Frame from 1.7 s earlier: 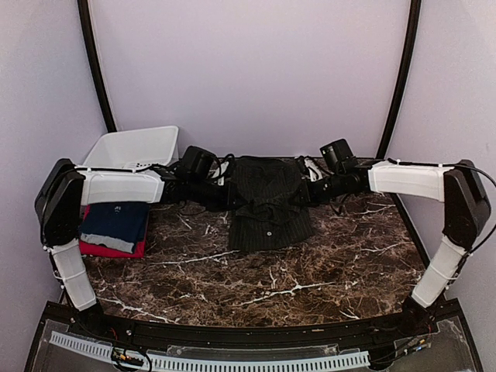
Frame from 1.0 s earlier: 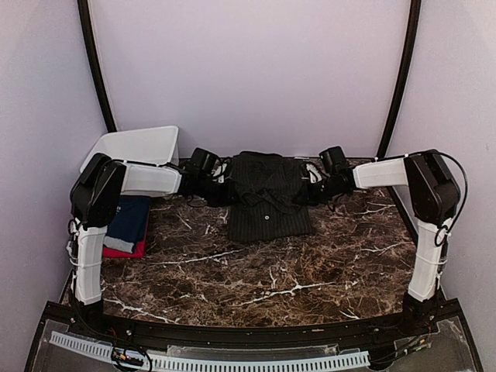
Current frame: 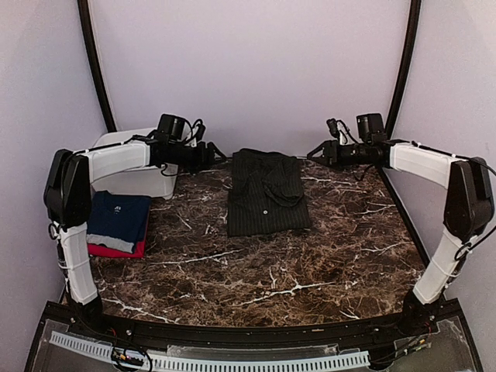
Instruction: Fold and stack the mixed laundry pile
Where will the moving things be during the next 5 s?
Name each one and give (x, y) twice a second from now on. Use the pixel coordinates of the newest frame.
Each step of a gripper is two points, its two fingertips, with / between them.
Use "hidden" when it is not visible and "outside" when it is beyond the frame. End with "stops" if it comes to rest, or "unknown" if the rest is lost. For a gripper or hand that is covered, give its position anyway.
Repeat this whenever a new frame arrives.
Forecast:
dark pinstriped shirt: (267, 195) (267, 195) (267, 195) (267, 194) (266, 197) (266, 218) (267, 239) (267, 238) (266, 237) (266, 244) (265, 261)
robot's left gripper: (213, 168)/(227, 161) (232, 215)/(241, 212) (239, 208)/(247, 205) (245, 201)/(255, 198) (245, 199)/(255, 196) (237, 234)/(248, 232) (217, 215)/(234, 222) (241, 271)/(249, 295) (259, 281)/(261, 301) (258, 285)/(258, 287) (254, 291)/(254, 292)
robot's right gripper: (307, 158)/(315, 162) (285, 217)/(288, 218) (280, 196)/(284, 196) (285, 177)/(294, 179) (278, 200)/(284, 202) (281, 241)/(288, 242) (280, 218)/(287, 218) (253, 224)/(256, 224) (253, 239)/(255, 238) (249, 249)/(251, 248) (251, 264)/(256, 261)

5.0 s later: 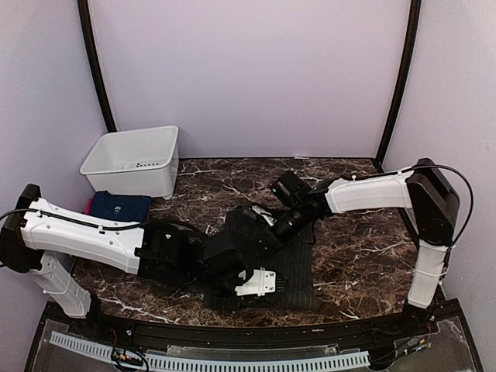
dark pinstriped shirt: (265, 262) (267, 263) (268, 265) (269, 266) (269, 267) (268, 259) (266, 247) stops
robot's left gripper: (253, 291)/(253, 292) (253, 286)/(253, 288) (260, 258)/(260, 260) (260, 242)/(260, 244) (258, 245)/(258, 246) (259, 239)/(259, 241) (259, 217)/(259, 220) (254, 215)/(254, 224) (216, 188)/(227, 197) (220, 221)/(231, 222) (229, 223)/(231, 223)
robot's right gripper: (250, 258)/(255, 255) (254, 211)/(260, 209) (252, 233)/(256, 231) (250, 252)/(254, 249) (253, 200)/(259, 197) (253, 228)/(255, 226) (252, 229)/(254, 228) (266, 202)/(275, 198) (310, 184)/(319, 184) (304, 214)/(312, 216) (304, 219)/(305, 219)

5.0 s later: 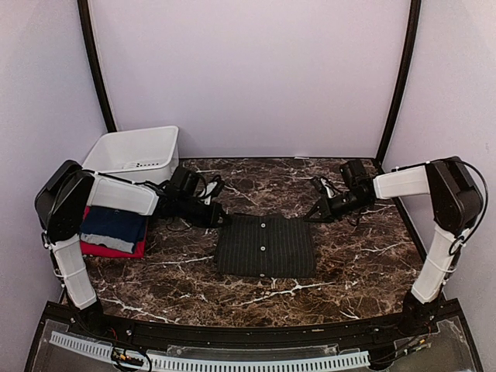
dark pinstriped shirt: (265, 246) (265, 236) (263, 230) (261, 229) (259, 228) (257, 229) (256, 228) stops
robot's left gripper: (230, 223)/(231, 222) (227, 209)/(228, 209) (230, 214)/(230, 214) (211, 211)/(226, 207) (204, 229)/(218, 226) (219, 248)/(225, 247) (216, 249)/(219, 248) (218, 246)/(222, 245) (219, 246)/(222, 245) (217, 247)/(223, 245) (204, 240)/(212, 237)
robot's right gripper: (305, 219)/(305, 219) (305, 207)/(306, 207) (302, 210)/(302, 210) (305, 190)/(315, 192) (268, 221)/(276, 220) (266, 236)/(273, 235) (288, 216)/(295, 217) (300, 236)/(304, 238) (292, 234)/(298, 236) (287, 235)/(293, 238) (290, 239)/(290, 239)

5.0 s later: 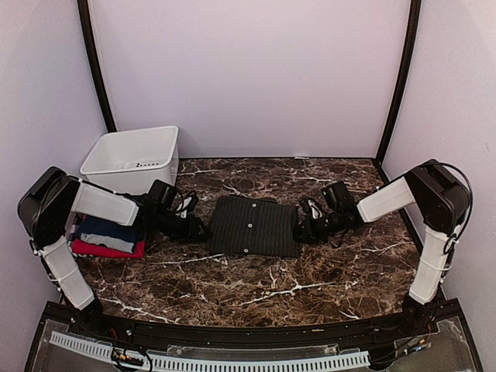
robot's left gripper: (204, 239)/(212, 236) (208, 232)/(215, 230) (205, 224)/(213, 222) (213, 231)/(215, 230) stops
robot's right gripper: (290, 239)/(291, 239) (291, 240)/(291, 240) (291, 240)/(291, 240) (291, 240)/(292, 240) (293, 240)/(293, 240) (300, 238)/(300, 238) (293, 236)/(295, 237) (289, 236)/(293, 239) (286, 234)/(290, 236) (285, 235)/(289, 237) (278, 231)/(281, 233)

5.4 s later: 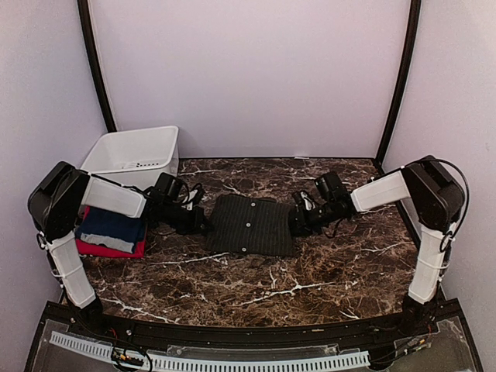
robot's left gripper: (213, 229)/(213, 229) (211, 227)/(214, 226) (216, 228)/(219, 226) (214, 222)/(214, 222) (213, 221)/(213, 220) (213, 221)/(213, 221) (216, 224)/(220, 223) (197, 205)/(210, 202) (231, 225)/(241, 224) (216, 228)/(231, 228) (261, 209)/(279, 233)
robot's right gripper: (285, 232)/(285, 232) (289, 232)/(289, 232) (290, 233)/(290, 233) (295, 235)/(295, 235) (298, 234)/(298, 234) (302, 233)/(302, 233) (299, 236)/(299, 236) (305, 214)/(314, 217) (277, 223)/(284, 227) (297, 224)/(304, 228) (315, 219)/(322, 225)

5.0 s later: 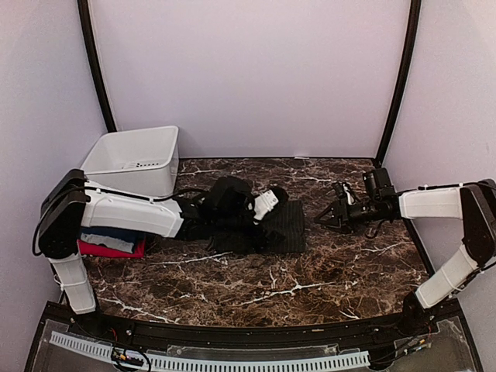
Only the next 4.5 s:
dark pinstriped shirt: (260, 224) (260, 224) (261, 224) (262, 224) (265, 227) (278, 229) (330, 207) (399, 183) (331, 217) (302, 229)
robot's left gripper: (266, 213)/(283, 238) (289, 243)/(292, 261) (293, 248)/(293, 248) (300, 245)/(300, 245) (304, 246)/(304, 246) (303, 246)/(305, 253) (278, 222)/(291, 249) (251, 213)/(269, 236) (214, 195)/(236, 205) (182, 180)/(206, 179)
robot's right gripper: (316, 220)/(322, 226) (321, 225)/(327, 232) (320, 229)/(328, 241) (306, 227)/(315, 244) (294, 227)/(300, 241) (294, 238)/(295, 239) (341, 206)/(342, 206) (411, 176)/(412, 175) (312, 240)/(312, 239) (254, 254)/(273, 237)

